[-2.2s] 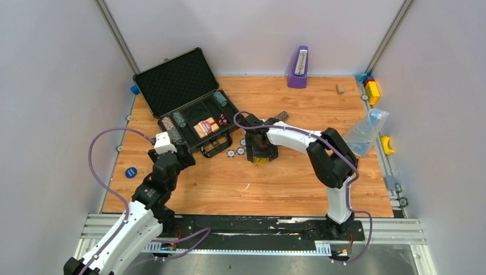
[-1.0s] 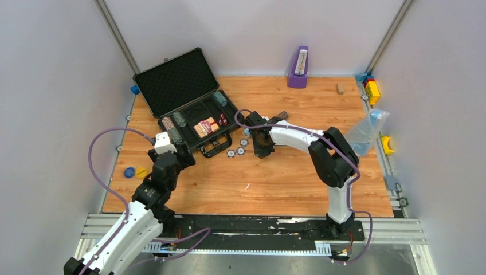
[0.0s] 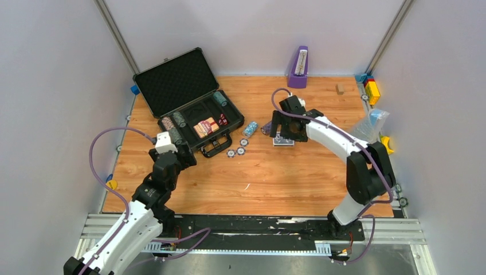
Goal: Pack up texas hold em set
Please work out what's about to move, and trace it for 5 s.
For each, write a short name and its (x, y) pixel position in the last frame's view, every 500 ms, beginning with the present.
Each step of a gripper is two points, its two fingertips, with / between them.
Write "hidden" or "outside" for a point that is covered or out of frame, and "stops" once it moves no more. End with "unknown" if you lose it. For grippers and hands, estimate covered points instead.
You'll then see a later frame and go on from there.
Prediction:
blue card deck: (283, 138) (283, 138) (283, 138) (283, 138) (283, 139) (284, 141) (287, 140) (279, 144) (275, 153) (275, 154) (272, 150)
robot's left gripper: (171, 154)/(191, 149) (177, 153)/(197, 150) (179, 149)/(200, 149) (178, 150)/(198, 148) (176, 150)/(197, 148) (176, 151)/(196, 149) (187, 149)/(206, 151) (237, 156)/(250, 174) (261, 149)/(270, 168) (267, 149)/(275, 165) (269, 148)/(277, 163)
robot's right gripper: (273, 136)/(295, 139) (279, 128)/(299, 136) (286, 127)/(298, 145) (281, 124)/(290, 142) (283, 129)/(291, 146) (286, 138)/(292, 151) (285, 131)/(296, 143) (274, 134)/(285, 144) (271, 144)/(282, 157) (271, 146)/(281, 159) (274, 140)/(288, 156)

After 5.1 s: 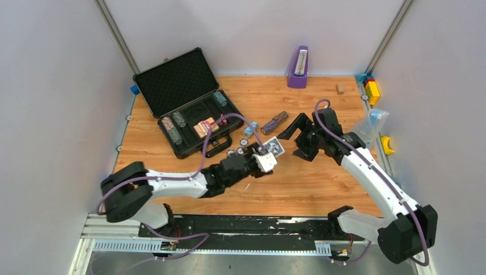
blue card deck: (272, 149) hidden hidden (197, 109) stops
robot's left gripper: (262, 144)/(271, 159) (202, 115)/(216, 123) (184, 108)/(196, 117) (189, 106)/(198, 116) (190, 105)/(200, 119) (188, 105)/(200, 117) (172, 106)/(191, 109) (171, 107)/(180, 105) (186, 117)/(186, 117) (185, 117)/(185, 117) (181, 98)/(181, 98)
robot's right gripper: (279, 136)/(294, 152) (294, 132)/(309, 146) (291, 135)/(306, 146) (291, 134)/(306, 144) (288, 134)/(303, 145) (287, 136)/(301, 146) (285, 139)/(299, 149) stops

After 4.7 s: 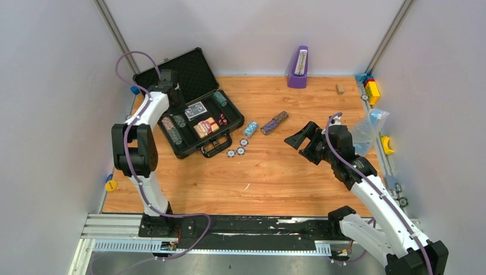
light blue chip stack: (251, 129) (251, 129) (251, 129) (251, 129) (251, 129) (251, 129) (252, 131) (243, 119) (233, 109) (230, 111) (229, 110)
robot's left gripper: (183, 113)/(183, 113) (188, 111)/(188, 111) (186, 112)/(186, 112) (194, 140)/(212, 138) (197, 142)/(216, 144) (182, 140)/(202, 140) (176, 139)/(196, 138) (179, 139)/(199, 139) stops
robot's right gripper: (286, 140)/(299, 150) (286, 140)/(299, 150) (281, 141)/(296, 150) (268, 138)/(284, 145) (252, 124)/(266, 134) (249, 123)/(260, 132) (251, 125)/(258, 129) (235, 98)/(243, 97) (229, 105)/(235, 102) (223, 104)/(236, 97) (254, 108)/(275, 112)

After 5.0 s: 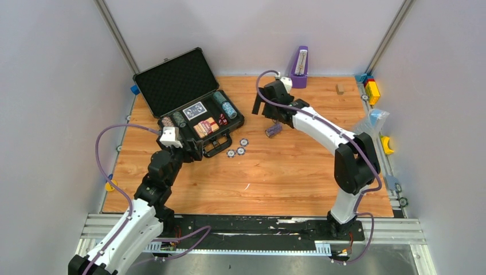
purple chip stack: (273, 131) (273, 131) (273, 131) (229, 96) (218, 97) (214, 100) (211, 104) (210, 104) (210, 104) hidden hidden
robot's left gripper: (182, 140)/(201, 140) (182, 140)/(202, 141) (183, 141)/(202, 141) (182, 139)/(201, 140) (157, 149)/(177, 140) (153, 152)/(171, 141) (159, 151)/(178, 142) (165, 148)/(185, 142) (164, 148)/(184, 141) (157, 149)/(176, 140) (142, 165)/(155, 147)
robot's right gripper: (257, 109)/(278, 114) (272, 125)/(286, 139) (270, 129)/(274, 133) (228, 100)/(234, 100) (216, 103)/(221, 99) (206, 103)/(218, 93) (230, 86)/(250, 84) (275, 103)/(289, 116) (279, 113)/(285, 120) (243, 118)/(251, 119) (194, 125)/(200, 122)

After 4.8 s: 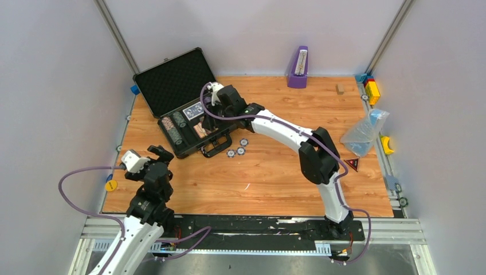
blue and white poker chip: (244, 142) (244, 142) (244, 142) (244, 142) (244, 142) (244, 142) (244, 142) hidden (244, 142) (252, 150) (262, 159)
robot's left gripper: (144, 162)/(158, 146) (143, 163)/(158, 146) (148, 157)/(165, 143) (181, 141)/(181, 141) (194, 138)/(194, 138) (188, 138)/(188, 138) (207, 133)/(226, 136) (233, 134)/(248, 141) (240, 136)/(253, 143) (242, 140)/(249, 142) (255, 153)/(257, 154)
robot's right gripper: (205, 125)/(212, 122) (188, 134)/(194, 131) (179, 122)/(196, 114) (232, 109)/(247, 105) (261, 126)/(275, 123) (259, 128)/(276, 125) (256, 138)/(275, 136) (278, 136)/(300, 138) (284, 135)/(306, 138) (282, 137)/(303, 139) (283, 138)/(303, 140)

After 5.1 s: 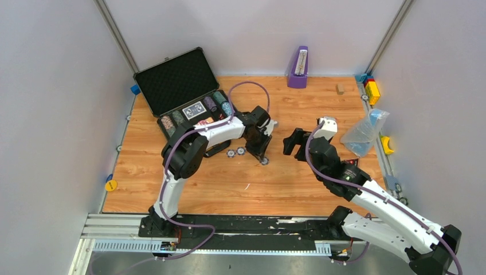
blue and white poker chip: (264, 161) (267, 163) (269, 164) (269, 164) (269, 164) (269, 164) (242, 164) (155, 166) hidden hidden hidden
robot's left gripper: (260, 159)/(263, 160) (249, 149)/(260, 154) (212, 144)/(228, 149) (199, 141)/(216, 146) (198, 140)/(215, 145) (197, 140)/(214, 145) (196, 141)/(213, 145) (194, 140)/(211, 143) stops
robot's right gripper: (286, 139)/(306, 143) (282, 155)/(301, 160) (261, 163)/(279, 164) (260, 163)/(275, 164) (264, 164)/(279, 163) (265, 164)/(277, 164) (266, 165)/(277, 165) (269, 165)/(270, 165) (253, 159)/(271, 157) (241, 153)/(258, 145) (237, 153)/(250, 144)

